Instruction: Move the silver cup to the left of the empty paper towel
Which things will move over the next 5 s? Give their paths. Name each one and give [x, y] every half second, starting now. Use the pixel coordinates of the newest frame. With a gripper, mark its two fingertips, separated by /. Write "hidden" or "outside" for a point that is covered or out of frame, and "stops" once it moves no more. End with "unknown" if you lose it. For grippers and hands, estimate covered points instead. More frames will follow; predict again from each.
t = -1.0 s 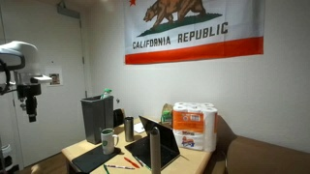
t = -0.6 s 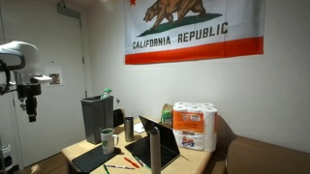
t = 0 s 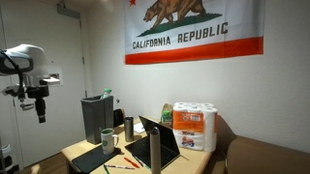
silver cup: [129, 129] [129, 129] [129, 129] [129, 129] [129, 129] [129, 129] [129, 129] [129, 129] [129, 128] [129, 125] [129, 117]
gripper: [44, 122]/[42, 117] [79, 119]/[74, 116] [105, 115]/[98, 113] [119, 113]/[112, 111] [128, 116]/[121, 114] [133, 119]/[126, 117] [135, 123]/[128, 121] [135, 125]/[129, 123] [133, 126]/[132, 126] [132, 124]/[132, 124] [131, 113]/[131, 113]

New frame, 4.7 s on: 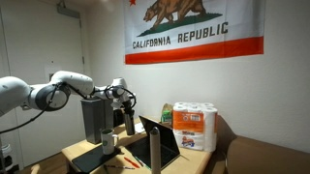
silver cup: [129, 123] [129, 112] [133, 110] [132, 121] [131, 138] [130, 152] [133, 153] [135, 159] stops
gripper: [132, 120]/[131, 120] [131, 107]/[130, 107] [134, 104]/[134, 104] [134, 114]/[134, 114] [130, 137]/[130, 137] [132, 145]/[132, 145] [134, 148]/[134, 148] [136, 155]/[136, 154] [136, 157]/[136, 156] [137, 158]/[137, 153] [137, 153]/[137, 144]

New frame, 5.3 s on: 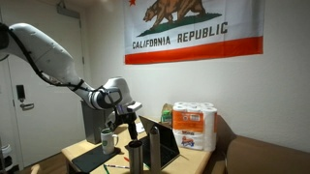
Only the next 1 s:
gripper: [137, 144]/[136, 136] [128, 120]/[127, 115] [112, 108]/[111, 106]

